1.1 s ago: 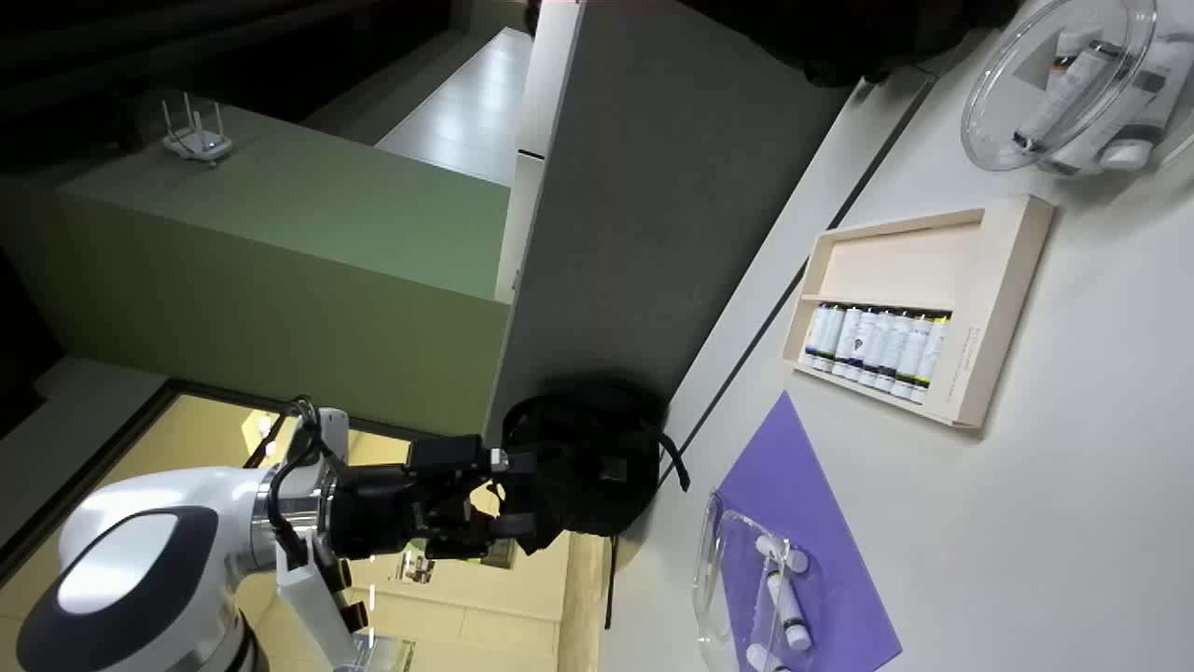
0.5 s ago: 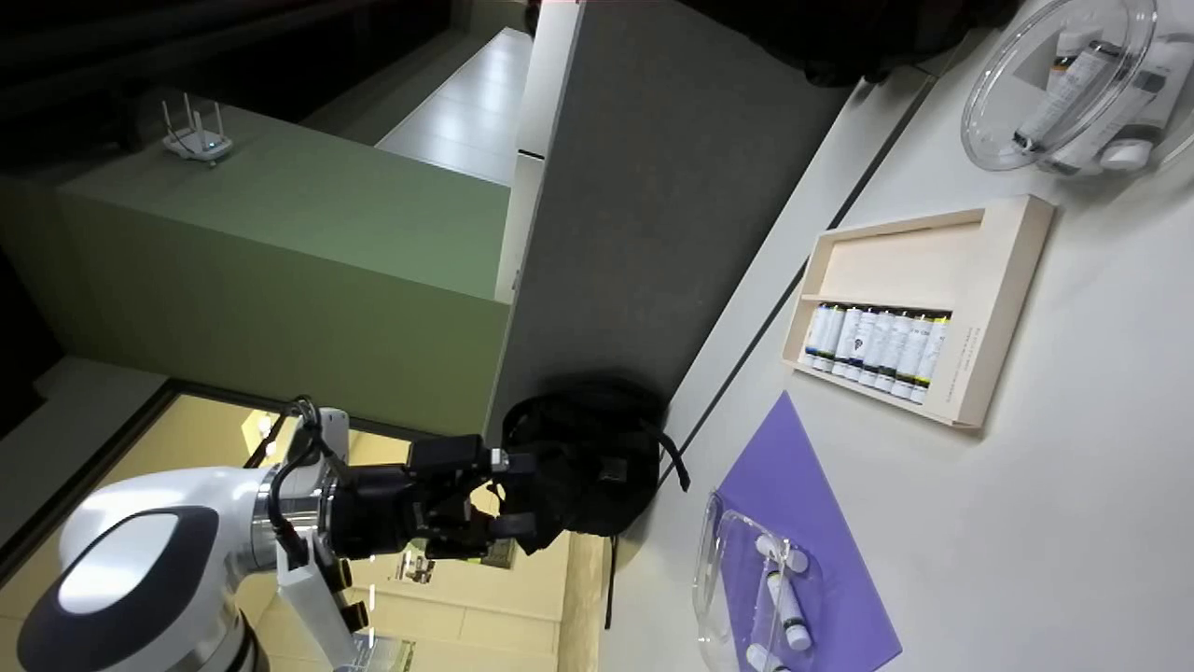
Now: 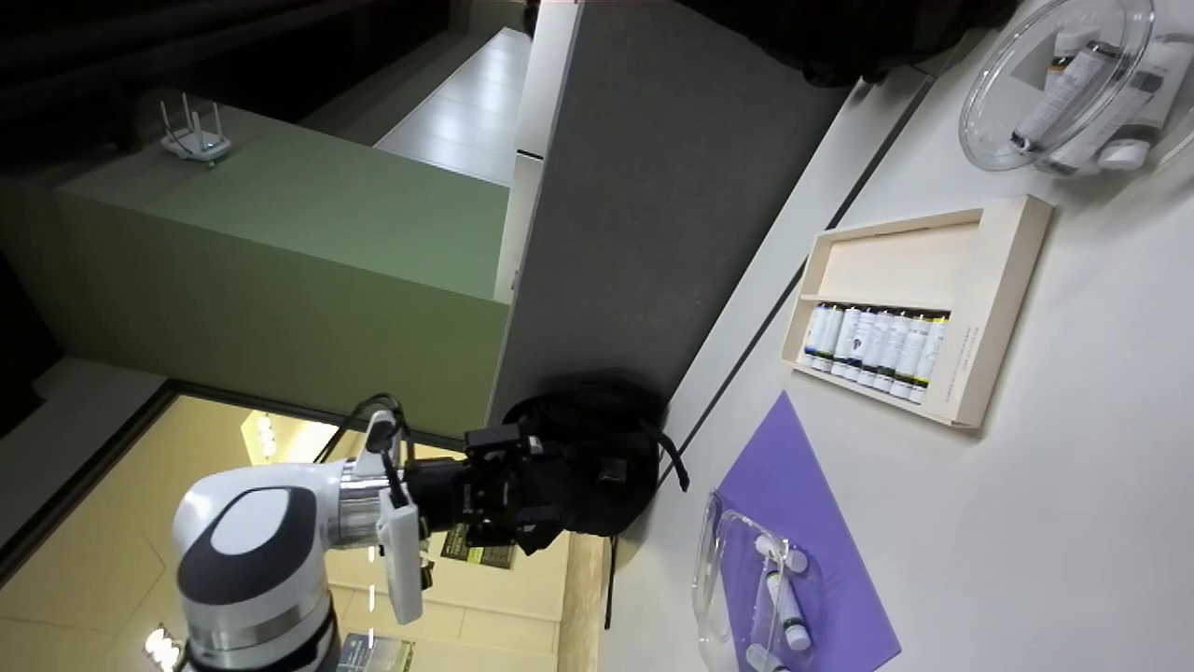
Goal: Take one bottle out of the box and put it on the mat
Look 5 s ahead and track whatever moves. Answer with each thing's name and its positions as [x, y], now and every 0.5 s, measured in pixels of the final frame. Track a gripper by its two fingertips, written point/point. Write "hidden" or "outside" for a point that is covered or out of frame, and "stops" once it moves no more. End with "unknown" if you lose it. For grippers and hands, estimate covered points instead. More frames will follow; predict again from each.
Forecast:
white paint tube: [787, 610] [787, 610] [787, 610] [787, 610] [786, 610] [782, 603] [782, 597] [781, 625] [765, 650] stops
white paint tube: [767, 663] [767, 663] [767, 663] [767, 663] [764, 662] [759, 650] [763, 632] [770, 653] hidden hidden hidden
black two-finger gripper: [565, 450]/[563, 517] [627, 519]/[614, 588] [713, 547]/[679, 612] [722, 547]/[688, 613] [742, 549]/[709, 618] [770, 554]/[752, 621] [762, 559]/[751, 617] [765, 585]/[722, 653] [770, 620]/[729, 670] [767, 633]/[752, 670] [767, 629]/[761, 670]

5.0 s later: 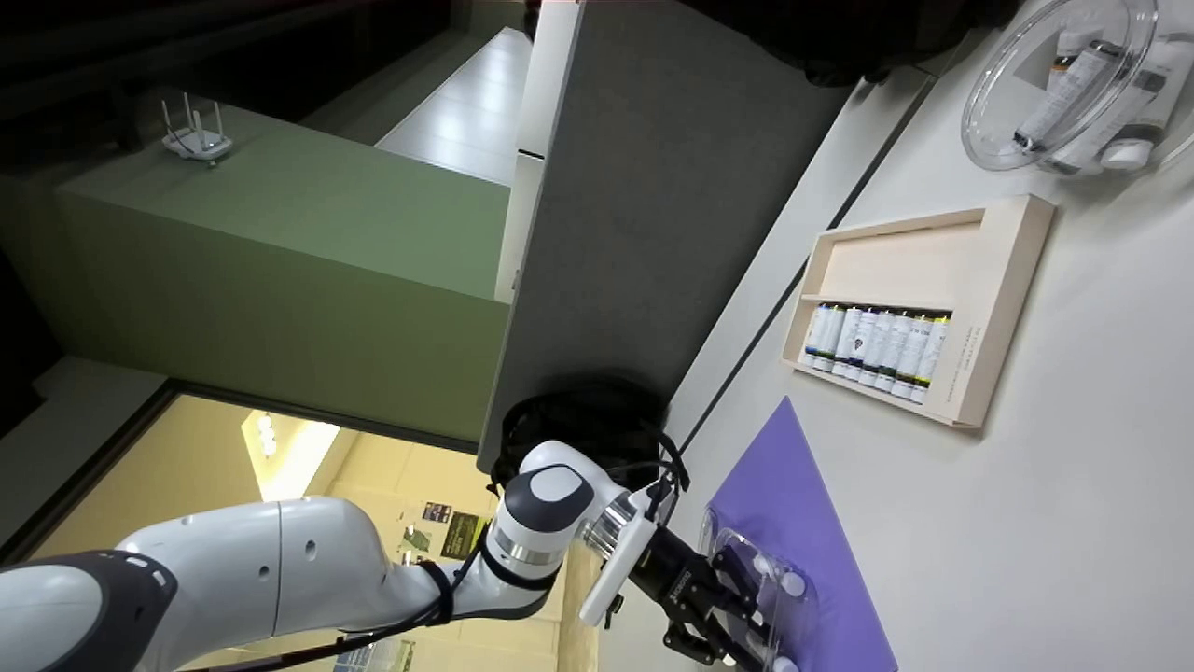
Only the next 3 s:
white paint tube: [767, 648] [770, 639] [755, 635] [706, 584] [676, 507] [690, 483] [705, 459]
black two-finger gripper: [767, 629]/[761, 670] [772, 612]/[761, 667] [761, 618]/[755, 651] [726, 582]/[712, 608] [698, 505]/[685, 528] [711, 479]/[699, 500] [724, 453]/[713, 472]

